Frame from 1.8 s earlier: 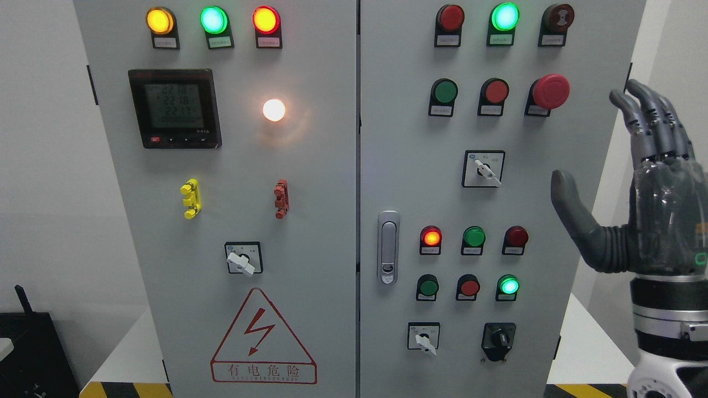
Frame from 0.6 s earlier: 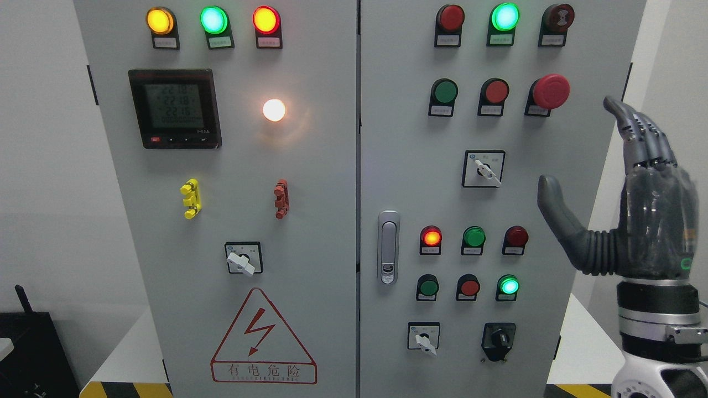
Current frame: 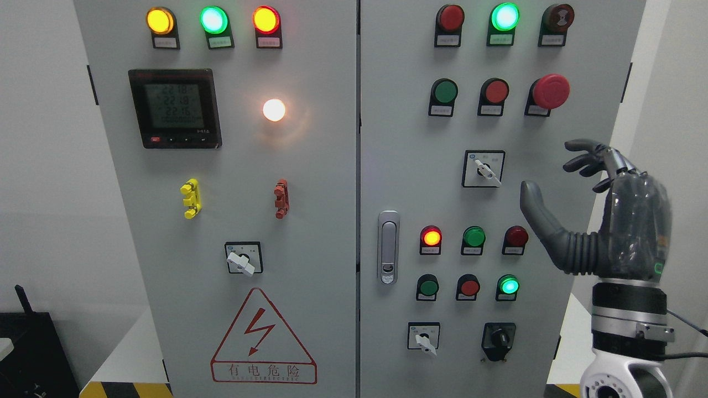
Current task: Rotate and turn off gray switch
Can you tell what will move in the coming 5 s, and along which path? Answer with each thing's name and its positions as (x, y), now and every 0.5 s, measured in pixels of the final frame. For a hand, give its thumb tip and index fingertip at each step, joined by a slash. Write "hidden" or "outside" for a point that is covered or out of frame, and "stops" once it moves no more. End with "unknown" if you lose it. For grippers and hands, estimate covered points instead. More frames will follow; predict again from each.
gray five-fingered robot hand: (528, 185)/(566, 145) (512, 185)/(548, 161) (497, 185)/(530, 177) (489, 181)/(523, 177) (484, 180)/(517, 175) (475, 182)/(508, 177) (467, 181)/(499, 177) (467, 178)/(496, 177) (468, 176)/(496, 176) stops

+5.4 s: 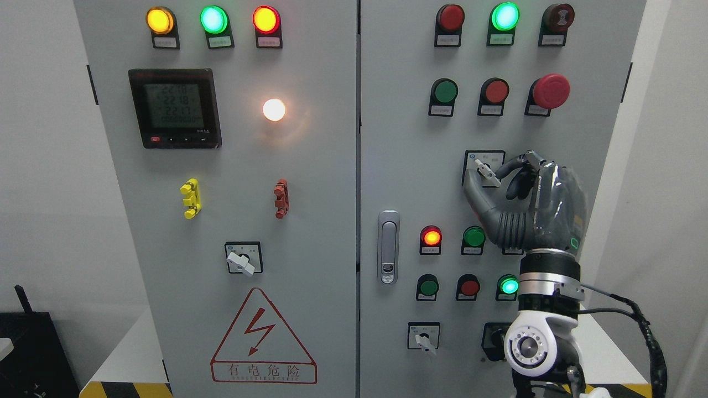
gray five-fingered robot hand: (469, 172)/(497, 175) (470, 171)/(495, 176) (469, 171)/(493, 176) (467, 170)/(490, 175) (465, 169)/(489, 175) (465, 167)/(488, 175) (468, 166)/(488, 176) (470, 166)/(487, 183) stops

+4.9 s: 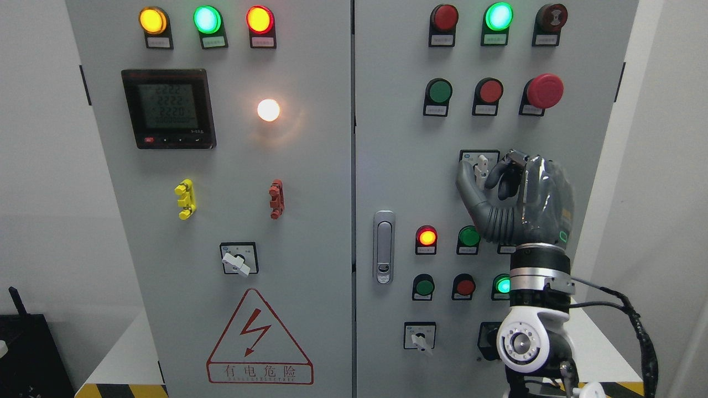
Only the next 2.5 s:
gray five-fingered robot hand: (464, 163)/(487, 186) (465, 162)/(489, 186) (469, 163)/(492, 183) (475, 171)/(498, 183) (482, 187)/(505, 182) (491, 233)/(516, 181)

